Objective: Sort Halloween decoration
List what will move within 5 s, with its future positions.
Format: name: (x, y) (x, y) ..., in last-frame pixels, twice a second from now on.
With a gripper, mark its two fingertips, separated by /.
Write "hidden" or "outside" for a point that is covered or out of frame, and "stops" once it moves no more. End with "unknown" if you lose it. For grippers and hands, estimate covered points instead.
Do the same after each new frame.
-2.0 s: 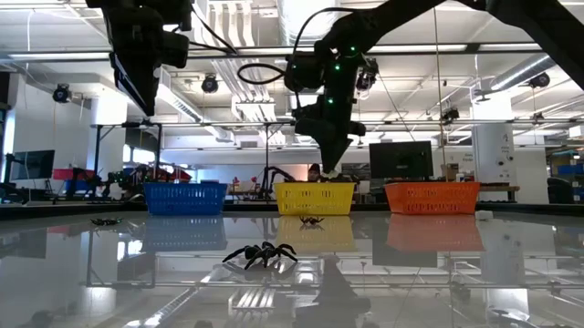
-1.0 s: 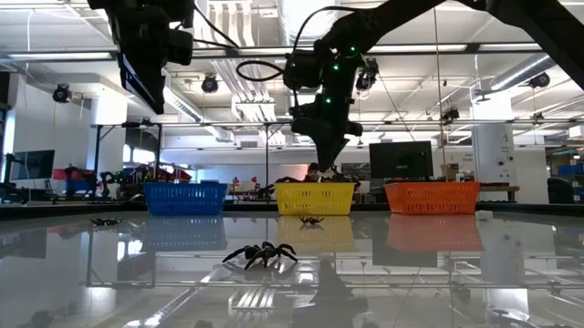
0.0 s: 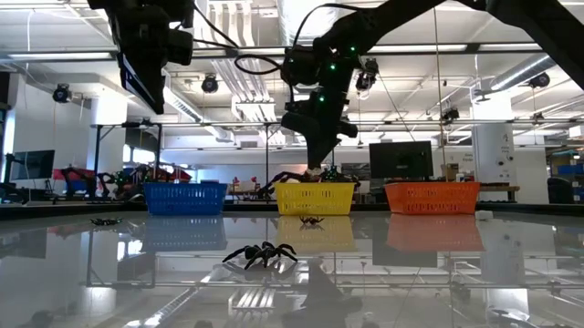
robot's left gripper: (159, 111)/(160, 103) (159, 111)/(160, 103) (159, 111)/(160, 103) (159, 111)/(160, 103) (173, 110)/(175, 104) (171, 110)/(173, 103) (143, 105)/(140, 96) (106, 85)/(96, 70) (8, 56)/outside outside outside
robot's right gripper: (313, 169)/(313, 169) (312, 170)/(313, 170) (309, 169)/(315, 169) (308, 169)/(314, 168) (297, 164)/(303, 164) (329, 165)/(332, 164) (348, 161)/(351, 161) (351, 152)/(354, 154) (330, 124)/(336, 127) (338, 72)/(346, 79) (289, 20)/(295, 39)

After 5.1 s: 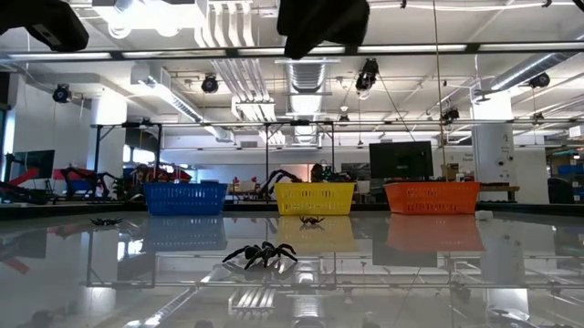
black toy spider: (261, 254) (261, 254) (261, 254) (261, 254) (257, 253) (256, 253) (250, 253) (254, 220) (260, 180) (261, 132) (254, 131)
robot's left gripper: outside outside outside outside outside outside outside outside outside outside (18, 57)/outside
robot's right gripper: (287, 25)/(292, 44) (265, 79)/(261, 94) (238, 131)/(236, 140) (285, 213)/(279, 213) (289, 221)/(284, 220) (284, 212)/(279, 214) (246, 221)/(246, 223) (245, 244)/(247, 244) (248, 204)/(248, 205) (270, 127)/(270, 127) (262, 136)/(262, 136)

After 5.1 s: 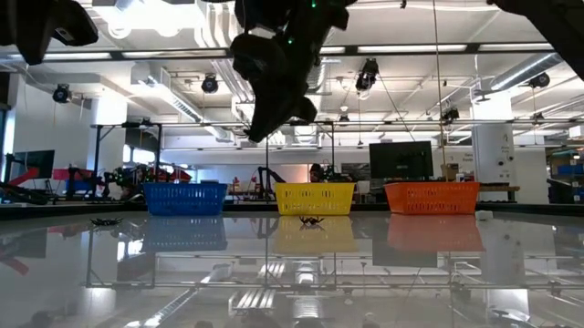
black toy spider: (252, 134) (239, 131) (230, 142) (220, 153) hidden hidden hidden hidden hidden hidden hidden
robot's left gripper: (31, 60)/(8, 45) (89, 75)/(79, 66) (123, 86)/(121, 80) (126, 87)/(125, 82) (127, 88)/(125, 83) (126, 88)/(124, 83) (126, 88)/(121, 84) (127, 87)/(120, 84) (125, 89)/(117, 86) (114, 128)/(105, 128) (101, 176)/(90, 173)
robot's right gripper: (256, 137)/(256, 137) (239, 136)/(239, 136) (224, 148)/(224, 148) (215, 165)/(215, 165) (209, 157)/(212, 161) (225, 135)/(231, 142) (297, 133)/(302, 136) (366, 137)/(370, 139) (383, 114)/(388, 117) (390, 76)/(398, 79) (395, 68)/(403, 72)

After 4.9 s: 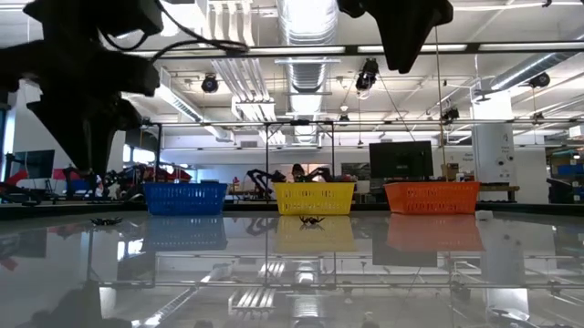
black toy spider: (107, 221) (107, 221) (107, 221) (107, 221) (109, 220) (157, 149) (183, 132) (184, 155) hidden hidden hidden
robot's left gripper: (100, 170)/(88, 167) (121, 179)/(116, 176) (108, 200)/(102, 196) (105, 228)/(98, 227) (105, 223)/(104, 223) (155, 151)/(155, 151) (185, 132)/(185, 132) (184, 154)/(184, 154) (179, 174)/(180, 172) (166, 131)/(168, 126) (162, 107)/(164, 100)
robot's right gripper: (395, 68)/(403, 71) (395, 67)/(403, 71) (399, 63)/(406, 67) (394, 62)/(402, 67) (395, 61)/(403, 66) (393, 62)/(401, 67) (385, 66)/(391, 69) (379, 71)/(384, 72) (375, 79)/(379, 79) (390, 105)/(394, 103) (450, 161)/(459, 153)

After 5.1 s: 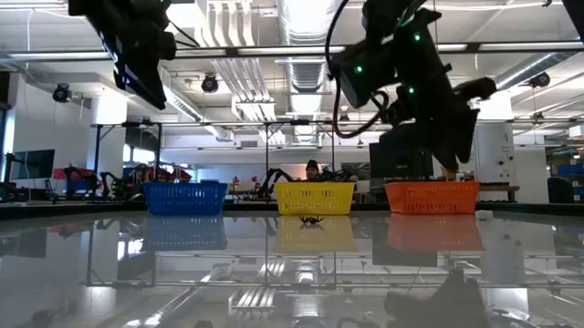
small white decoration: (484, 215) (484, 215) (484, 215) (488, 215) (482, 209) (467, 198) (409, 169) (355, 153) (331, 164) stops
robot's right gripper: (457, 169)/(467, 161) (463, 190)/(476, 183) (485, 200)/(502, 196) (488, 222)/(506, 218) (503, 233)/(504, 233) (467, 202)/(468, 202) (411, 172)/(411, 172) (354, 147)/(354, 147) (326, 162)/(326, 162) stops

